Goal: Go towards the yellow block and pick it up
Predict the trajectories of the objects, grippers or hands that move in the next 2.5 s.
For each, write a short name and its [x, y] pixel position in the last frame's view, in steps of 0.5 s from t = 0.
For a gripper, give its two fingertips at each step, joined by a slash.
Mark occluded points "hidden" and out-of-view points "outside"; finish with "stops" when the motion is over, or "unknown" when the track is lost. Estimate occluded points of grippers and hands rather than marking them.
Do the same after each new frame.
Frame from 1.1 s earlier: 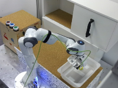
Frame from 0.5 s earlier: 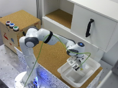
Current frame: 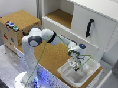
gripper: [81, 69]/[77, 63] [81, 68]/[78, 62] [82, 68]/[79, 63] [81, 67]/[79, 64] [81, 67]/[79, 65] [77, 65]/[75, 63]

